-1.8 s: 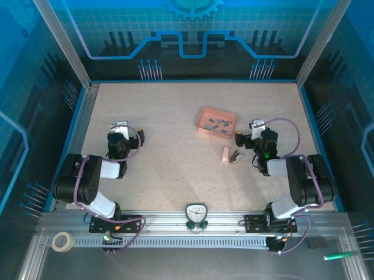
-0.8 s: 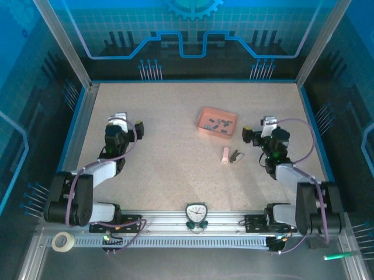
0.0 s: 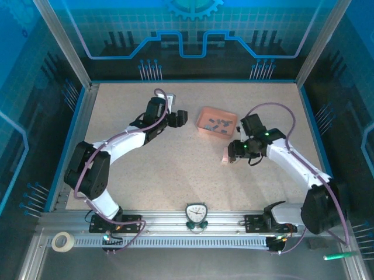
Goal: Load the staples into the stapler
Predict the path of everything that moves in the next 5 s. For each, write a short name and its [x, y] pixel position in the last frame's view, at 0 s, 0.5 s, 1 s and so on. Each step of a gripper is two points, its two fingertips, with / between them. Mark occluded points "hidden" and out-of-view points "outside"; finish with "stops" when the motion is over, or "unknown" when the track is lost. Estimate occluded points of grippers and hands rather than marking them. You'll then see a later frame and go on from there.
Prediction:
pink mini stapler: [226, 155] [226, 155] [226, 155] [223, 148] [212, 145] [200, 149] [197, 151] [197, 149] [196, 148] [197, 147] [205, 145]
robot's left gripper: [169, 112]/[184, 114] [171, 114]/[186, 116] [171, 115]/[186, 116] [172, 114]/[187, 115] [183, 115]/[189, 127] [194, 143]/[193, 157] [194, 147]/[194, 154] [193, 145]/[193, 150] stops
robot's right gripper: [232, 153]/[242, 153] [223, 151]/[232, 152] [221, 151]/[229, 151] [225, 148]/[229, 148] [213, 139]/[214, 136] [201, 149]/[201, 146] [199, 150]/[198, 147] [198, 150]/[205, 139] [196, 147]/[205, 143] [200, 145]/[208, 143] [214, 142]/[221, 143]

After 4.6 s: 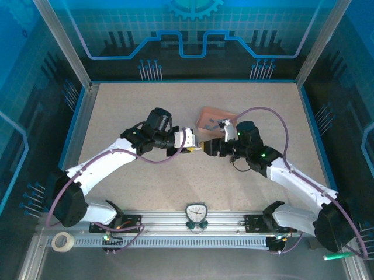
pink mini stapler: [197, 146] [207, 144] [210, 131] [213, 128] [212, 128] [213, 129] [212, 131] [211, 132] [208, 131] [191, 135] [176, 139]
robot's left gripper: [193, 143]/[193, 147] [194, 144]/[195, 148] [198, 134]/[199, 138] [201, 131]/[202, 135] [201, 131]/[203, 136] [195, 128]/[201, 141] [204, 130]/[209, 143] [206, 133]/[211, 142] [207, 134]/[209, 139] [183, 137]/[187, 140] [171, 148]/[175, 148]
robot's right gripper: [203, 144]/[210, 142] [218, 140]/[225, 142] [221, 136]/[227, 138] [217, 129]/[222, 130] [217, 122]/[219, 123] [220, 121]/[223, 121] [213, 130]/[215, 128] [211, 130]/[214, 129] [208, 131]/[216, 127] [214, 132]/[224, 129] [212, 134]/[222, 132]

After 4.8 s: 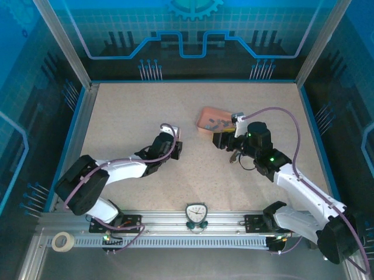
pink mini stapler: [176, 139] hidden hidden [172, 150] stops
robot's left gripper: [174, 142]/[178, 143] [169, 150]/[174, 151] [165, 152]/[175, 152] [161, 141]/[175, 142] [160, 141]/[174, 141] [160, 140]/[175, 141] [160, 140]/[175, 141] [161, 141]/[176, 142] [162, 141]/[176, 142] [166, 137]/[180, 138] [187, 124]/[199, 128]
robot's right gripper: [213, 134]/[223, 131] [212, 134]/[222, 132] [212, 134]/[222, 132] [223, 140]/[234, 141] [230, 156]/[245, 158] [229, 154]/[242, 155] [231, 153]/[243, 154] [230, 150]/[245, 151] [229, 155]/[241, 156] [229, 153]/[237, 154] [216, 138]/[221, 136]

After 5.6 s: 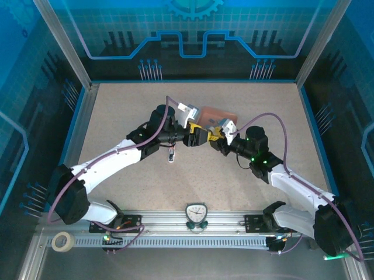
beige and brown mini stapler: [210, 135] [207, 136] [206, 136] [206, 144] [207, 154] [206, 156] [205, 156] [205, 156] [206, 155] [207, 155] [211, 152]
robot's left gripper: [201, 129]/[210, 134] [202, 130]/[209, 134] [205, 132]/[208, 133] [205, 141]/[206, 144] [205, 152]/[205, 156] [204, 153]/[204, 157] [202, 151]/[202, 157] [199, 152]/[199, 156] [198, 152]/[198, 156] [199, 150]/[199, 154] [200, 149]/[201, 153]
robot's right gripper: [208, 136]/[212, 131] [205, 137]/[209, 132] [204, 138]/[209, 132] [212, 147]/[218, 136] [208, 156]/[210, 146] [208, 155]/[208, 152] [208, 153]/[209, 150] [210, 153]/[214, 142] [206, 153]/[213, 146] [214, 153]/[221, 150] [221, 151]/[229, 144]

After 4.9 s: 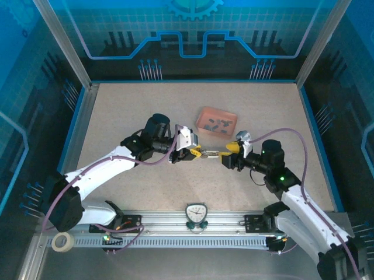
beige and brown mini stapler: [210, 154] [215, 145] [216, 141] [217, 138] [218, 138] [215, 144] [213, 145] stops
robot's left gripper: [200, 149]/[200, 153] [203, 145]/[204, 150] [205, 141]/[207, 146] [205, 140]/[206, 145] [199, 137]/[205, 152] [203, 144]/[208, 157] [208, 151]/[211, 158] [208, 149]/[212, 158] [203, 140]/[210, 150] [206, 142]/[213, 150] [208, 144]/[213, 150]
robot's right gripper: [220, 153]/[226, 146] [226, 143]/[232, 143] [225, 136]/[229, 138] [225, 132]/[226, 133] [228, 130]/[230, 129] [220, 139]/[222, 136] [218, 142]/[220, 139] [219, 141]/[220, 138] [222, 137]/[224, 136] [217, 139]/[219, 139] [216, 139]/[218, 139]

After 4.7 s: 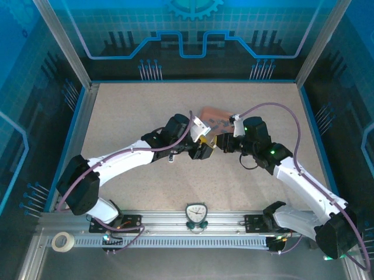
beige and brown mini stapler: [211, 145] [210, 145] [209, 145] [201, 142] [195, 148] [193, 150] stops
robot's left gripper: [207, 143]/[213, 150] [209, 144]/[214, 150] [210, 146]/[213, 149] [200, 141]/[204, 142] [190, 146]/[194, 146] [188, 148]/[193, 148] [189, 150]/[194, 150] [189, 149]/[198, 149] [183, 130]/[200, 130] [166, 127]/[182, 126] [163, 126]/[180, 125]
robot's right gripper: [216, 139]/[218, 138] [215, 139]/[217, 139] [214, 139]/[218, 139] [219, 135]/[228, 136] [220, 140]/[229, 141] [220, 140]/[229, 140] [220, 140]/[228, 140] [221, 140]/[230, 140] [231, 135]/[240, 137] [231, 130]/[240, 133] [236, 135]/[243, 137]

